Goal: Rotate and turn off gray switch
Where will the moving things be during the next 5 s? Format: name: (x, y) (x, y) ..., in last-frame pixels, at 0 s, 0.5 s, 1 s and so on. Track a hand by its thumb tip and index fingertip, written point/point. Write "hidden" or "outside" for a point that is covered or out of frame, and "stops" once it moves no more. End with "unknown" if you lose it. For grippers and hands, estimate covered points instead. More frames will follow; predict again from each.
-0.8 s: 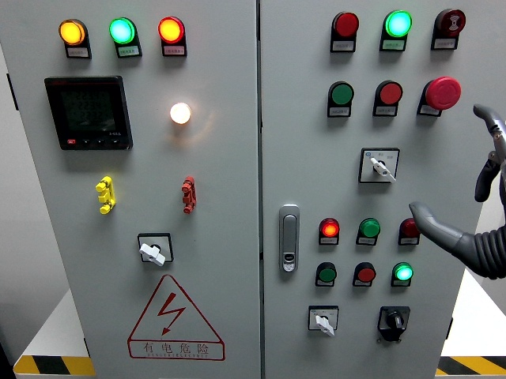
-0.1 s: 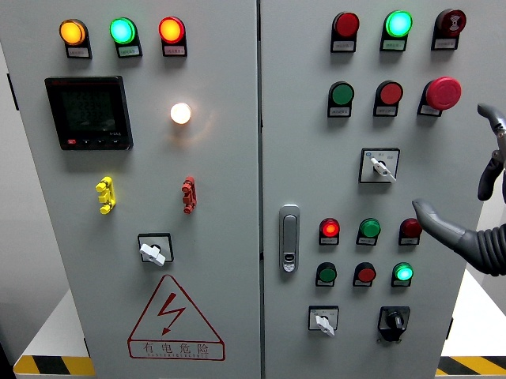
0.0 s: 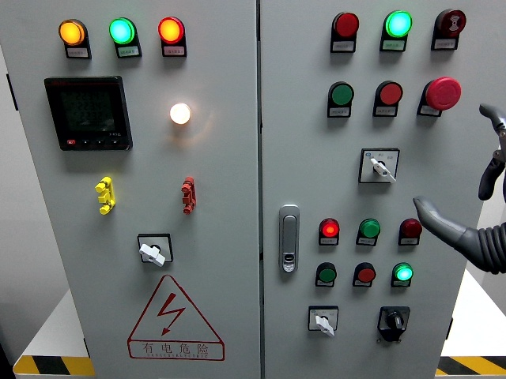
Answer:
gray robot hand: (416, 199)/(482, 107) (400, 187)/(449, 138) (385, 181)/(425, 164) (372, 180)/(411, 173) (365, 180)/(404, 174) (361, 181)/(400, 175) (358, 179)/(397, 176) (354, 179)/(394, 177) (354, 179)/(394, 177) (353, 177)/(393, 177) (363, 167)/(392, 176)

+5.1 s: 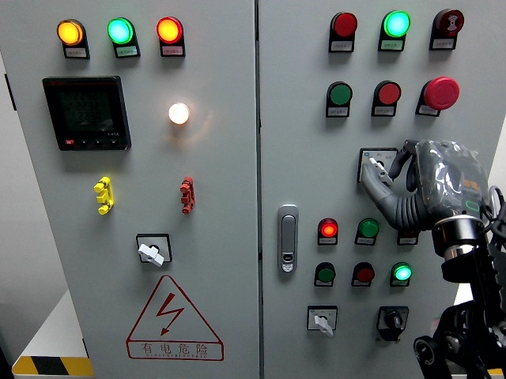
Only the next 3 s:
gray robot hand: (365, 164)/(391, 176) (370, 162)/(391, 178) (378, 159)/(392, 178) (388, 154)/(399, 172) (401, 151)/(408, 164) (401, 174)/(408, 163) (399, 214)/(421, 163)

